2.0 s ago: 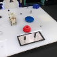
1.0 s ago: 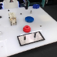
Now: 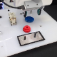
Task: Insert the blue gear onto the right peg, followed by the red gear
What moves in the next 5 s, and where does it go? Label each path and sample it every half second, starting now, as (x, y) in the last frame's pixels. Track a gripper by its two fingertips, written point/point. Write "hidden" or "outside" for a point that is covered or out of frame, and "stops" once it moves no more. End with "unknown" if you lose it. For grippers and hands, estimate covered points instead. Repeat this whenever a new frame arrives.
blue gear: (29, 19) (29, 19) (29, 19) (31, 19) (32, 17) (35, 18) (37, 20) (38, 23) (38, 27) (37, 32) (37, 32)
robot gripper: (25, 17)/(39, 15) (24, 21)/(37, 19) (24, 22)/(37, 20) (26, 21)/(35, 20) (28, 20)/(37, 18) (29, 21)/(40, 19) (31, 22)/(43, 20) (32, 26)/(44, 24) (31, 30)/(44, 28) (31, 35)/(44, 33) (31, 35)/(43, 33)

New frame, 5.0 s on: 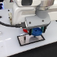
blue gear: (37, 32) (35, 31) (35, 32) (35, 32) (36, 32) (36, 32) (36, 32) (36, 32) (36, 32) stops
robot gripper: (31, 35)/(43, 33) (29, 34)/(42, 32) (29, 36)/(42, 33) (29, 35)/(42, 33) (29, 35)/(43, 33) (30, 35)/(43, 33) (29, 35)/(43, 33) (29, 35)/(43, 33) (29, 35)/(43, 33) stops

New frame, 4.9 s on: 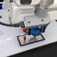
blue gear: (36, 31) (36, 32) (37, 31) (36, 32) (36, 32) (36, 32) (36, 32) (36, 32) (36, 32) (35, 32) (36, 31)
robot gripper: (30, 35)/(43, 32) (30, 35)/(43, 33) (31, 34)/(44, 32) (30, 35)/(43, 33) (30, 35)/(43, 33) (29, 35)/(42, 33) (30, 35)/(43, 33) (29, 35)/(43, 33) (29, 35)/(42, 33) (29, 36)/(42, 33) (29, 34)/(43, 32)

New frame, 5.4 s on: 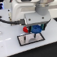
blue gear: (36, 29) (36, 30) (36, 31) (36, 32) (36, 32) (36, 32) (36, 33) (36, 33) (36, 33) (37, 33) (37, 32)
robot gripper: (30, 33)/(43, 30) (30, 33)/(43, 31) (30, 34)/(43, 32) (30, 35)/(43, 33) (29, 36)/(43, 33) (29, 36)/(43, 33) (30, 36)/(43, 34) (30, 36)/(43, 34) (30, 36)/(43, 34) (30, 36)/(44, 33) (30, 36)/(44, 33)

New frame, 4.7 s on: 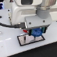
blue gear: (37, 32) (36, 33) (36, 33) (37, 32) (36, 33) (37, 32) (37, 32) (36, 35) (36, 36) (35, 36) (35, 36)
robot gripper: (30, 36)/(44, 33) (30, 36)/(43, 34) (30, 36)/(43, 34) (30, 36)/(44, 33) (30, 36)/(43, 34) (31, 35)/(44, 33) (31, 36)/(44, 33) (30, 38)/(43, 36) (30, 40)/(42, 37) (29, 36)/(45, 34) (27, 31)/(45, 29)

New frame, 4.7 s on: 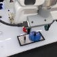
red gear: (27, 29) (27, 29) (27, 29) (27, 29) (27, 29) (27, 29) (27, 29) (27, 29) (27, 29) (28, 28) (29, 27)
robot gripper: (29, 33)/(47, 30) (27, 30)/(44, 27) (24, 27)/(41, 24) (22, 26)/(39, 23) (21, 28)/(37, 25) (19, 29)/(35, 27) (18, 31)/(34, 28) (18, 32)/(34, 29) (18, 32)/(34, 29) (21, 31)/(34, 28) (23, 29)/(34, 27)

